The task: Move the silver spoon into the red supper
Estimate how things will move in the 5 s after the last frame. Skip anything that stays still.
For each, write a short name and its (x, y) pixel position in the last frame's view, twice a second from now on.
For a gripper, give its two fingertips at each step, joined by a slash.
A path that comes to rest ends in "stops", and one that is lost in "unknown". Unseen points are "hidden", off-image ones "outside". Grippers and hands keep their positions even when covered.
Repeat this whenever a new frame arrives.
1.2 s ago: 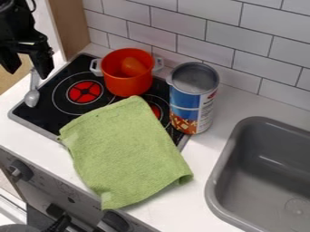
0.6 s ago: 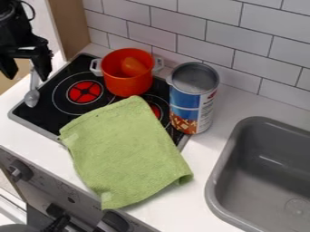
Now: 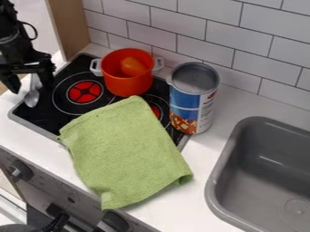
silver spoon: (32, 85) (32, 85) (34, 84) (33, 88) (30, 84) (46, 73) (78, 65) (102, 54) (117, 46) (121, 53) (125, 59)
black robot gripper: (16, 93)/(48, 89) (17, 94)/(50, 91) (27, 91)/(46, 90) (30, 93)/(40, 93) (26, 88)/(37, 87) (42, 77)/(54, 76) (74, 70)/(86, 68) (97, 59)/(109, 56) (111, 51)/(124, 48) (116, 57)/(128, 55) (120, 64)/(132, 61)

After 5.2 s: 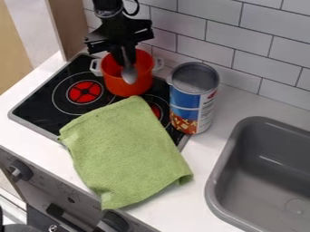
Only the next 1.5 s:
black robot gripper: (122, 66)/(133, 64) (117, 65)/(141, 59) (113, 64)/(148, 55) (70, 57)/(109, 47)

